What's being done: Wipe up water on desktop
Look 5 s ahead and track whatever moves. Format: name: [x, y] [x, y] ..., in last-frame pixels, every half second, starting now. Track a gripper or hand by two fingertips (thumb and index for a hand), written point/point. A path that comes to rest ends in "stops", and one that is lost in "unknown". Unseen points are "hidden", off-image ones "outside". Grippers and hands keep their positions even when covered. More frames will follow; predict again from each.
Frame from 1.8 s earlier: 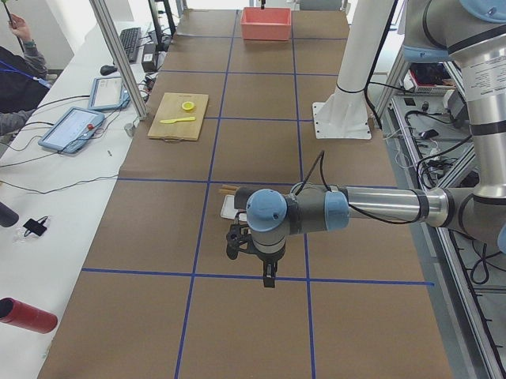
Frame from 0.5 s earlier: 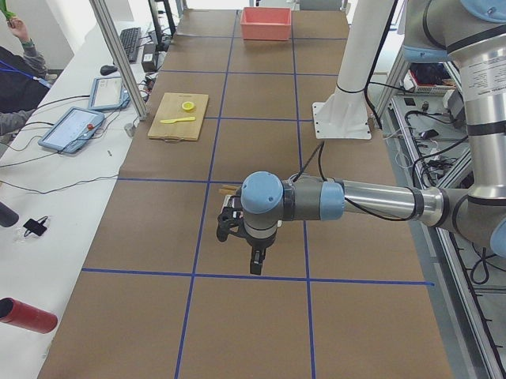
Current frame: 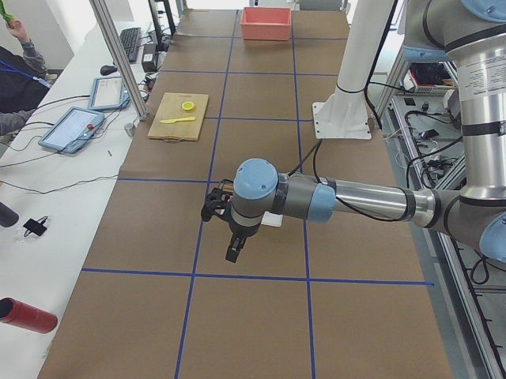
robot's left gripper: [232, 257]/[244, 231] [218, 253]/[233, 228] [218, 235]/[230, 210] [233, 219]/[238, 194] [243, 214]/[248, 192] [245, 207]/[248, 194] [245, 203]/[249, 191] [247, 199]/[249, 192] [247, 197]/[248, 193] stops
robot's right gripper: [255, 6]/outside [249, 4]/outside [245, 10]/[242, 1] [245, 13]/[243, 5] stops

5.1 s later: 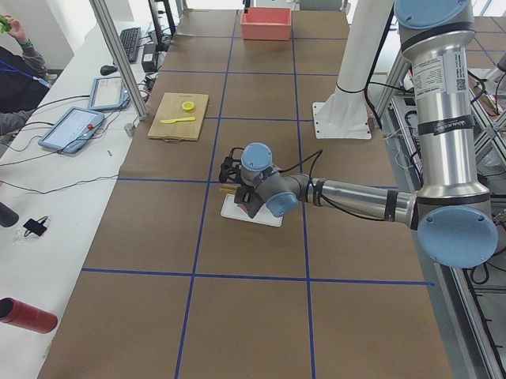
dark grey cloth: [250, 202] [237, 181] [225, 160] [213, 139] [216, 114] [222, 94] [231, 82] [238, 75] [242, 72] [244, 71] [246, 72]
green handheld tool: [3, 24] [5, 21] [7, 18] [9, 15] [10, 15] [10, 16] [10, 16] [10, 17] [11, 19] stops
robot's left gripper: [248, 193]/[248, 193] [242, 189]/[242, 188] [224, 163]/[224, 162] [210, 133]/[210, 132] [211, 104]/[211, 104] [220, 82]/[220, 81] [230, 73]/[230, 72] [242, 67]/[241, 67] stops
robot's right gripper: [245, 14]/[243, 5] [245, 13]/[243, 5] [243, 16]/[240, 8] [241, 35]/[232, 28] [242, 55]/[230, 47] [252, 73]/[238, 63] [259, 79]/[245, 69] [259, 80]/[246, 70] [256, 79]/[246, 71] [251, 77]/[250, 76] [249, 75]/[249, 75]

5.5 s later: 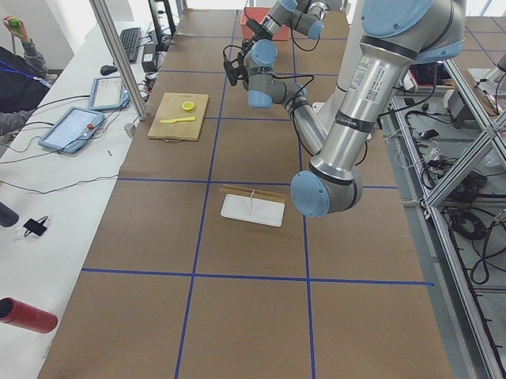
dark grey cloth: [247, 73] [239, 67] [230, 61] [225, 55] [230, 50] [235, 47] [240, 61] [245, 76] [251, 82] [258, 71] [265, 61]
green handheld tool: [13, 23] [14, 24] [15, 25] [16, 27] [20, 29] [23, 31] [19, 28] [16, 24] [15, 23] [16, 25] [17, 27]
person's hand: [5, 22]/[11, 17] [6, 23]/[12, 18] [6, 24]/[12, 19] [8, 25]/[13, 20] stops
robot's left gripper: [243, 82]/[240, 73] [238, 119]/[236, 98] [222, 150]/[227, 130] [217, 206]/[226, 185] [228, 266]/[239, 239] [236, 287]/[246, 258] [239, 289]/[248, 260] stops
robot's right gripper: [240, 67]/[240, 67] [226, 54]/[226, 53] [220, 45]/[220, 45] [219, 43]/[218, 43] [222, 39]/[222, 39] [236, 33]/[236, 33] [243, 35]/[243, 34] [241, 67]/[241, 67] [251, 84]/[251, 84] [263, 68]/[263, 68] [269, 47]/[269, 47]

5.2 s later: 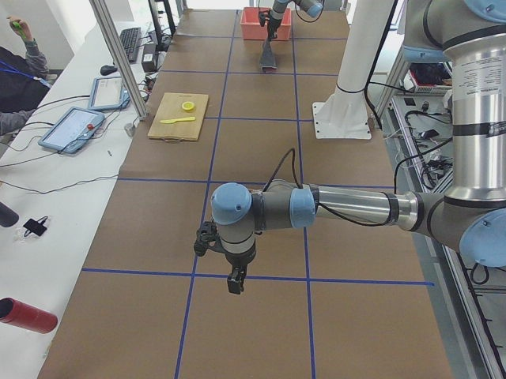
dark grey cloth: [268, 57] [266, 60] [264, 63] [267, 67] [272, 71] [277, 74] [274, 60] [273, 52] [275, 69] [277, 86] [273, 78]
robot's left gripper: [240, 289]/[249, 260] [240, 289]/[250, 260] [240, 289]/[249, 260] [240, 290]/[249, 261] [240, 289]/[249, 260] [240, 289]/[249, 260] [240, 289]/[249, 260] [240, 289]/[249, 260] [240, 289]/[249, 260] [243, 284]/[249, 254] [251, 277]/[255, 247]
robot's right gripper: [268, 40]/[268, 40] [261, 34]/[260, 33] [257, 58]/[257, 58] [269, 84]/[269, 84] [278, 76]/[278, 76] [279, 57]/[279, 57] [276, 36]/[276, 36] [272, 32]/[272, 31] [269, 55]/[269, 54] [277, 76]/[277, 76] [277, 74]/[277, 74]

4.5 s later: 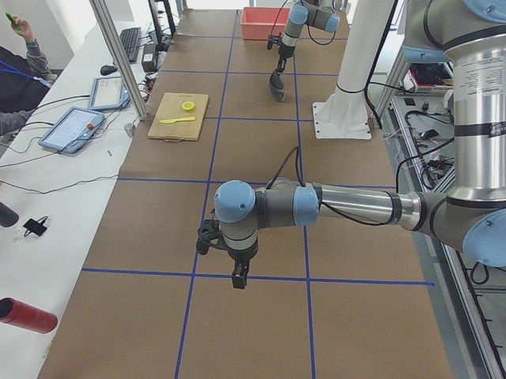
dark grey cloth: [277, 86] [273, 78] [270, 71] [267, 74] [263, 78] [259, 85] [251, 88] [240, 60] [240, 30] [260, 15] [275, 9]
robot's left gripper: [243, 283]/[249, 254] [251, 277]/[255, 247] [251, 277]/[255, 247] [252, 278]/[255, 248] [252, 278]/[256, 249] [252, 279]/[256, 249] stops
robot's right gripper: [277, 76]/[277, 76] [277, 74]/[277, 74] [275, 51]/[275, 51] [269, 37]/[269, 37] [259, 57]/[259, 56] [260, 83]/[260, 83] [254, 72]/[255, 72] [244, 45]/[244, 45] [242, 13]/[242, 13] outside outside

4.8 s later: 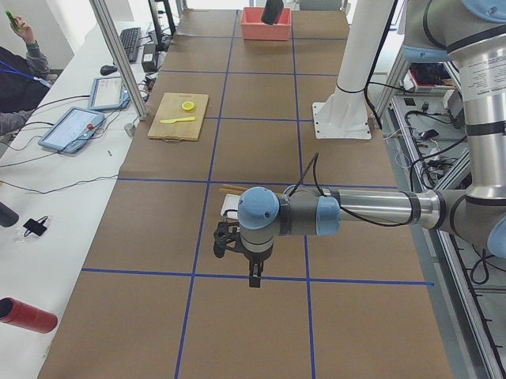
dark grey cloth: [273, 9] [278, 9] [283, 9] [282, 16] stops
robot's right gripper: outside outside outside outside outside outside [262, 4]/outside stops

